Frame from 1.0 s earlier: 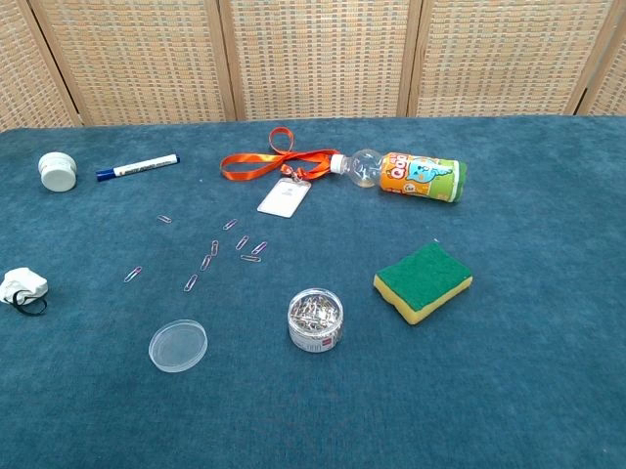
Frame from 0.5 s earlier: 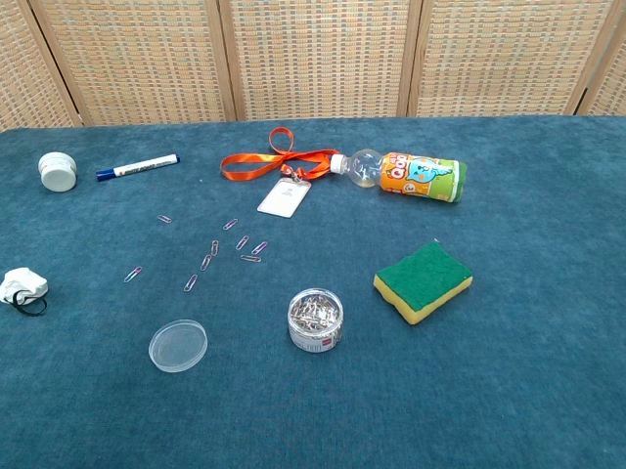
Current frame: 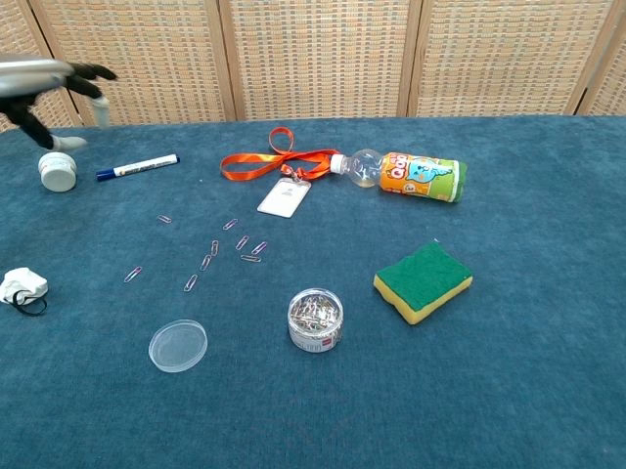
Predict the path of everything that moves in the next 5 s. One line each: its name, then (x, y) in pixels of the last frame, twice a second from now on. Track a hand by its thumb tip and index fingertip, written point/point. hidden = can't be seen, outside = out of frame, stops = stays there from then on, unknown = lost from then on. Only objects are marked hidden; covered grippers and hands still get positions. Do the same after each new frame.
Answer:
small paper clip: (164, 219) (164, 219) (164, 219) (164, 219) (164, 219) (164, 219) (163, 219) (161, 218) (171, 206) (208, 201) (268, 265)
five-fingered robot hand: (84, 143)/(104, 126) (155, 186)/(171, 178) (163, 203)/(171, 196) (153, 222)/(161, 207) (157, 225)/(167, 211) (161, 225)/(169, 213) (161, 223)/(165, 216) (158, 220)/(159, 215) (168, 208)/(169, 203) (204, 203)/(206, 198) (264, 265)/(266, 259)

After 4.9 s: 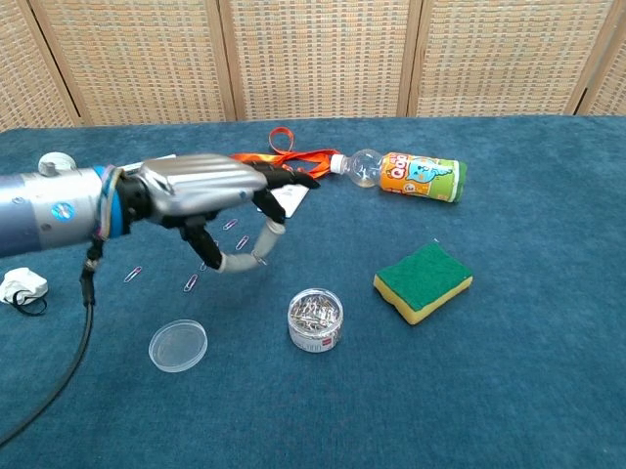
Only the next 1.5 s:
small paper clip: (259, 260) (304, 283) (307, 298) hidden
five-fingered robot hand: (255, 261)/(257, 255) (298, 283)/(301, 278) (302, 299)/(306, 293) (273, 278)/(358, 177)

